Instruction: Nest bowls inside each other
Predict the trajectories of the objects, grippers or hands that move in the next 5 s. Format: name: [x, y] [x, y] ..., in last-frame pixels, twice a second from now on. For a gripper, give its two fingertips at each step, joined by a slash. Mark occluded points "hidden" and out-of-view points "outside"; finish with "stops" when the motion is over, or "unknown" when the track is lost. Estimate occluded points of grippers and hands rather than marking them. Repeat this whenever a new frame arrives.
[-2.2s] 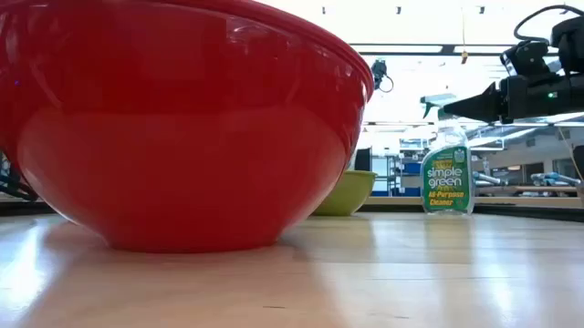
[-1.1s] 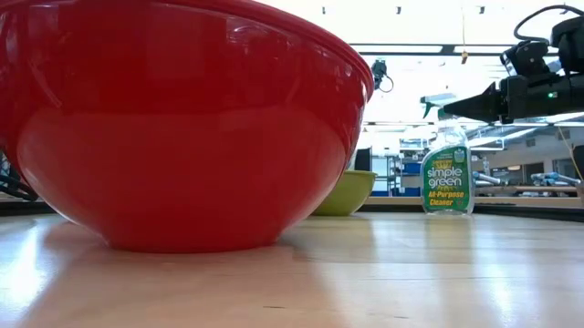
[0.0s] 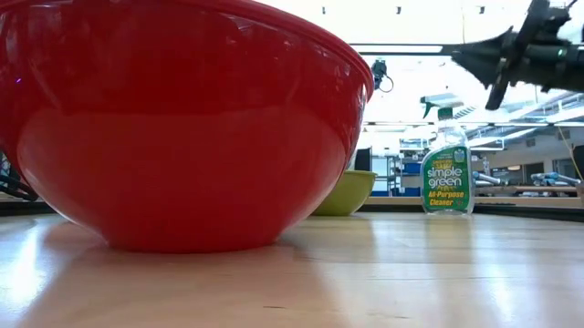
teal bowl: hidden hidden hidden hidden hidden hidden hidden hidden hidden [339, 195] [360, 196]
right gripper: [442, 48]/[452, 57] [463, 28]/[460, 39] [432, 49]/[432, 60] [362, 61]/[365, 73] [313, 84]/[321, 97] [270, 115]/[284, 129] [239, 150]/[252, 166] [223, 161]/[234, 178] [220, 167]/[228, 182] [219, 173]/[223, 178] [226, 159]/[230, 163]

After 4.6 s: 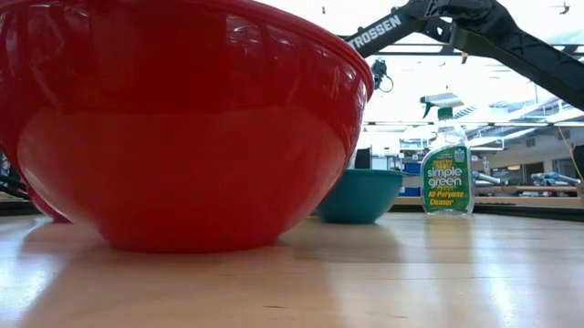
right gripper: [219, 173]/[223, 178] [228, 155]/[232, 159] [260, 96]/[264, 100] outside [297, 96]/[301, 98] [269, 91]/[297, 96] [306, 118]/[333, 118] [354, 166]/[377, 163] [353, 174]/[368, 173] [352, 182]/[359, 182] [338, 149]/[342, 150]

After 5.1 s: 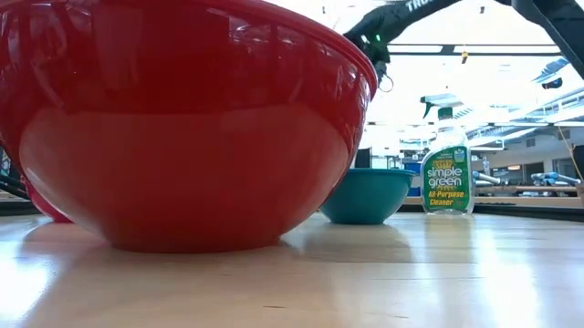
large red bowl: [183, 121] [183, 121] [183, 121] [183, 121] [183, 121] [189, 123] [197, 127] [206, 130] stops
teal bowl: [361, 196] [361, 196] [361, 196] [361, 196] [361, 196] [361, 196] [361, 196] [361, 196] [361, 196] [349, 172] [319, 111]
right gripper: [333, 137]/[338, 138] [319, 32]/[324, 34] [283, 109]/[287, 111] [281, 115]/[286, 117] [279, 121]/[285, 123] [281, 121]/[294, 122] [286, 117]/[309, 118] [290, 114]/[324, 114] [332, 157]/[357, 150] [352, 163]/[369, 154] [337, 114]/[349, 109]
left gripper: outside outside outside outside outside outside outside [151, 50]/[192, 12] [152, 53]/[197, 19] [154, 54]/[200, 21] [154, 52]/[198, 17]

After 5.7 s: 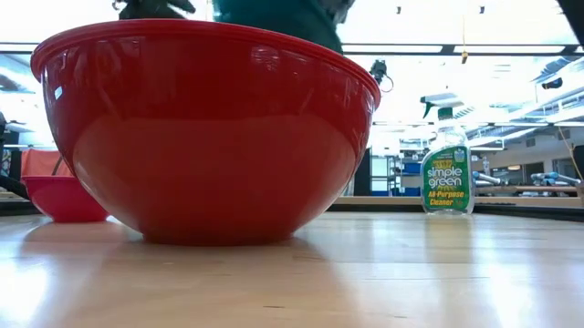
right gripper: [317, 46]/[321, 47] [308, 65]/[322, 67] [300, 84]/[323, 88] [305, 99]/[331, 107] [311, 107]/[335, 118] [311, 109]/[334, 120] [312, 108]/[334, 119] [321, 105]/[342, 118] [339, 96]/[356, 112] [347, 96]/[363, 114] [351, 97]/[368, 116]
left gripper: [155, 50]/[195, 11] [144, 67]/[180, 42] [132, 84]/[166, 74] [125, 124]/[157, 119] [115, 169]/[144, 167] [110, 186]/[128, 186] [117, 176]/[123, 176] [150, 114]/[155, 114] [187, 84]/[194, 84] [211, 117]/[223, 117] [210, 109]/[242, 109]

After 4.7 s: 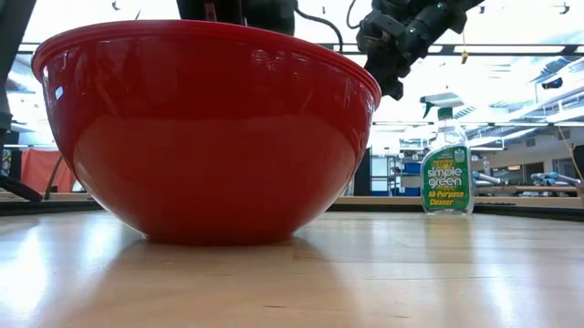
right gripper: [349, 96]/[366, 115] [360, 93]/[374, 111] [385, 81]/[392, 97] [407, 81]/[409, 94] [419, 97]/[421, 111] [426, 104]/[427, 118] [429, 107]/[430, 121] [431, 114]/[432, 122] [432, 121]/[433, 123] stops
left gripper: [219, 128]/[233, 128] [208, 100]/[234, 104] [201, 73]/[211, 88] [187, 61]/[187, 84] [163, 77]/[163, 100] [148, 91]/[148, 112] [141, 100]/[141, 118] [141, 105]/[141, 115] stops

